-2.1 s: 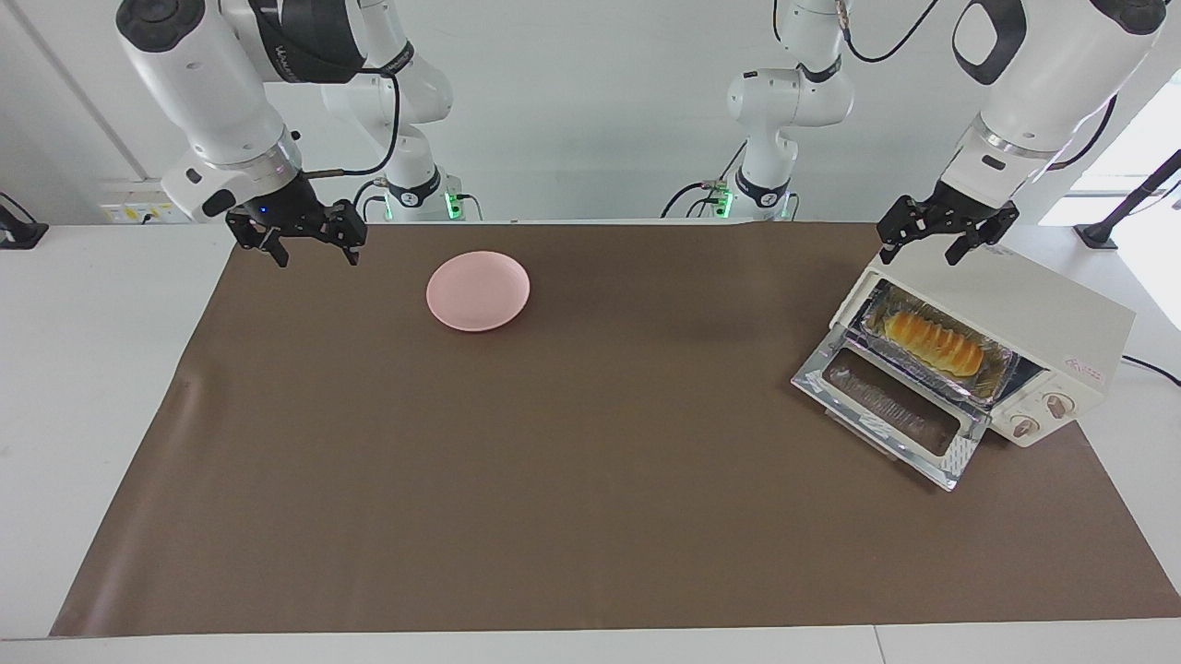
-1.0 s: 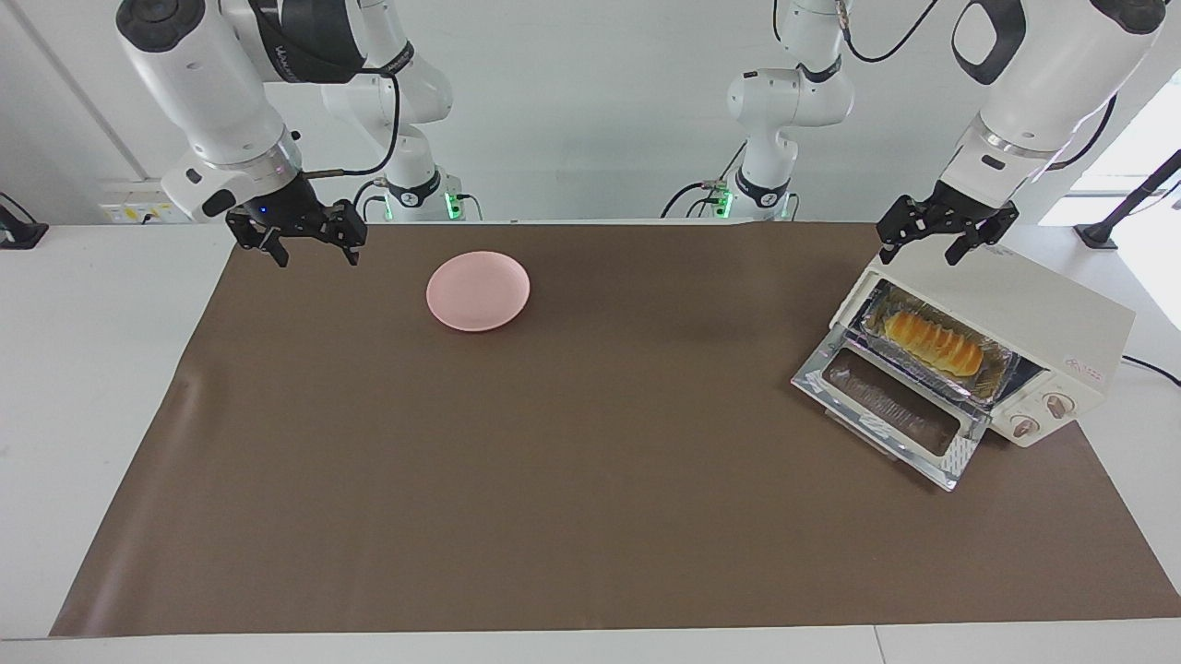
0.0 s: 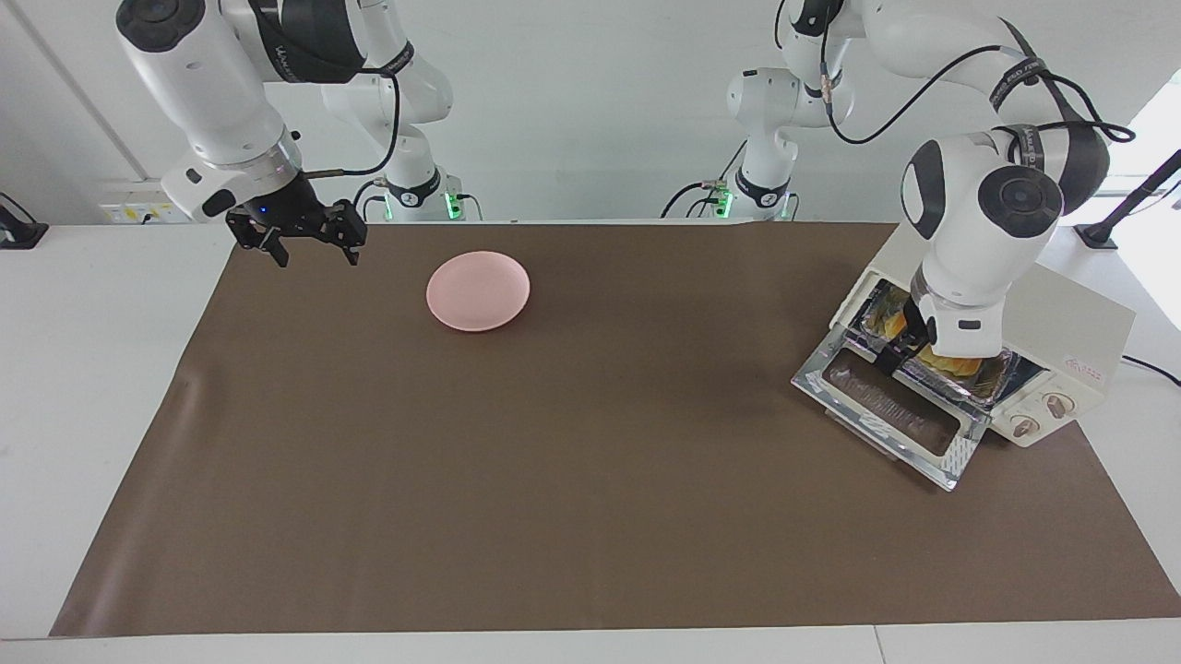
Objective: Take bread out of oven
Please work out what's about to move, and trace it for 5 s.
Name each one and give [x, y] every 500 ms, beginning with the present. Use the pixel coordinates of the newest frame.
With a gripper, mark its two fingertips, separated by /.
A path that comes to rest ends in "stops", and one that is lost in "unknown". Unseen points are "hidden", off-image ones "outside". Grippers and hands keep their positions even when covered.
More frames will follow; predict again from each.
foil tray: [932, 347] [932, 347] [932, 347] [931, 349] [923, 364] [880, 403] [721, 393] [630, 371] [620, 367] stops
yellow ridged bread: [934, 343] [934, 343] [934, 343] [932, 346] [921, 361] [880, 402] [719, 397] [631, 373] [624, 371] stops
robot's left gripper: [888, 366]/[928, 330] [907, 394]/[936, 351] [897, 400]/[924, 358] [887, 404]/[912, 364] [898, 390]/[903, 383] [827, 418]/[828, 417] [646, 386]/[647, 385] [588, 368]/[589, 368] [567, 363]/[590, 363] [607, 354]/[662, 348] [801, 300]/[858, 286]

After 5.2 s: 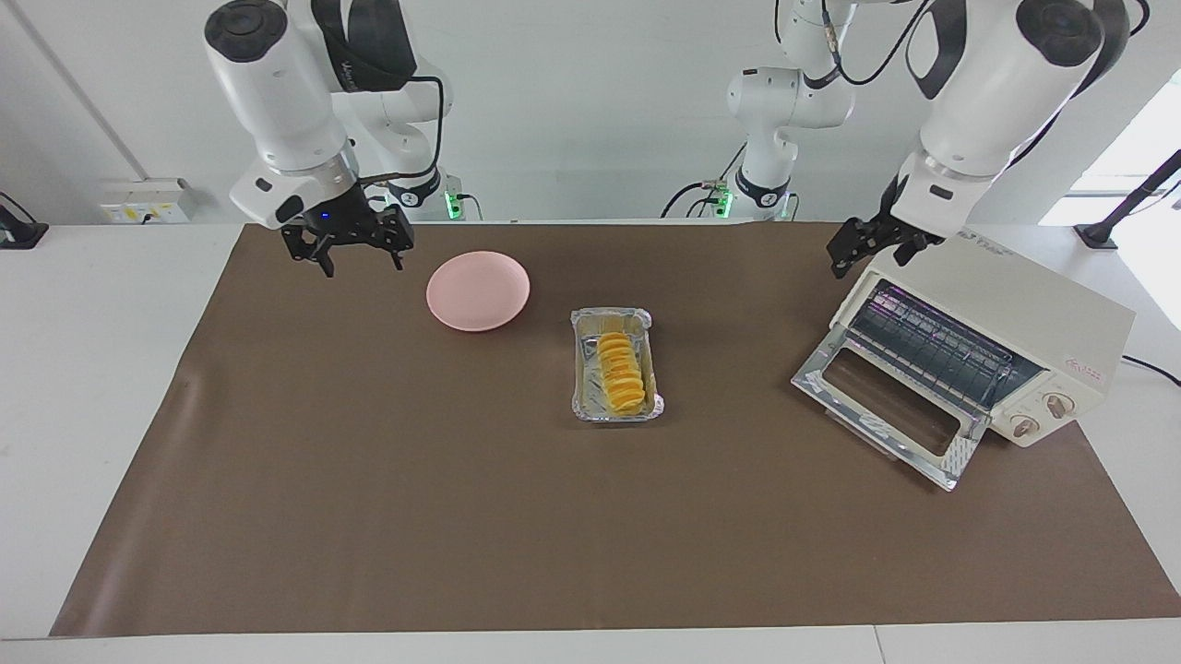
foil tray: [614, 365] [614, 365] [614, 365] [614, 365] [614, 365] [565, 375] [499, 389] [442, 400] stops
yellow ridged bread: [620, 371] [620, 371] [620, 371] [620, 371] [620, 371] [572, 381] [508, 395] [453, 407] stops
robot's left gripper: [842, 272]/[899, 259] [870, 209]/[929, 202] [866, 214]/[927, 210] stops
robot's right gripper: [334, 272]/[398, 266] [459, 322]/[517, 314] [524, 342]/[578, 338] [553, 360]/[601, 361] [567, 359]/[595, 361] [581, 359]/[582, 359] [506, 379]/[507, 379] [412, 388]/[413, 388] [412, 386]/[427, 385] [417, 380]/[467, 377] [428, 395]/[472, 395]

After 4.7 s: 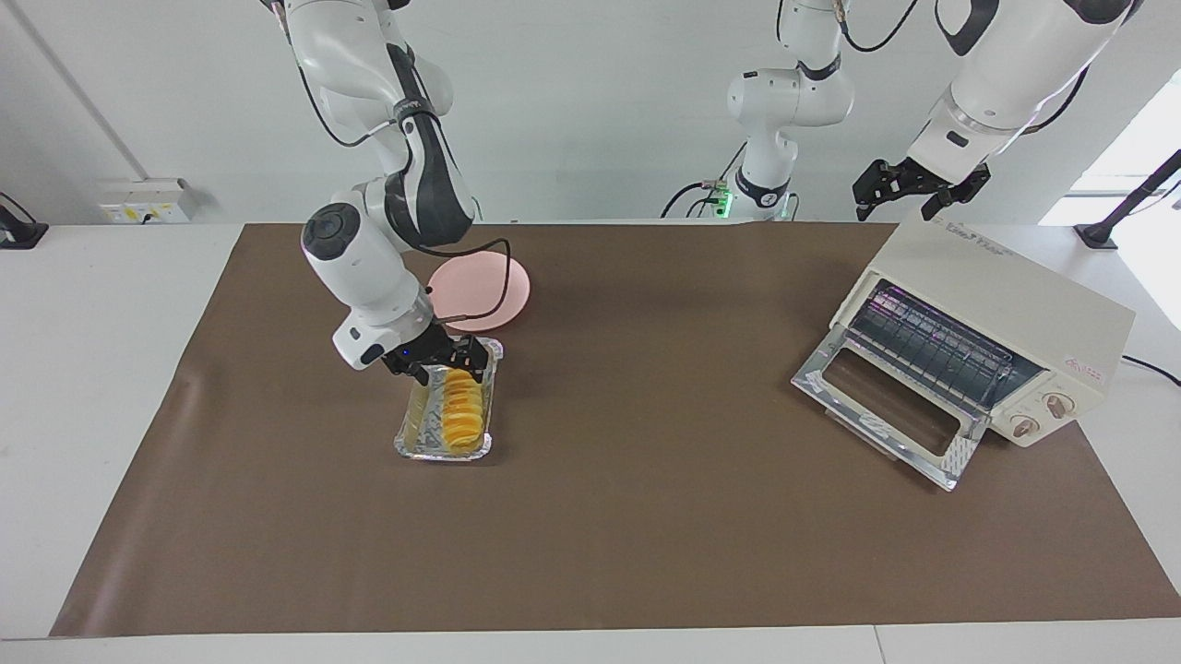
yellow ridged bread: [461, 404] [461, 404] [460, 402] [461, 330] [468, 287] stops
robot's right gripper: [431, 388]/[479, 387] [436, 395]/[469, 395] [451, 395]/[455, 395] [445, 326]/[448, 326] [468, 266]/[471, 266] [467, 274]/[470, 275] [462, 276]/[481, 276] [418, 261]/[469, 260] [313, 260]/[378, 255] [285, 248]/[351, 246] [275, 250]/[342, 249]

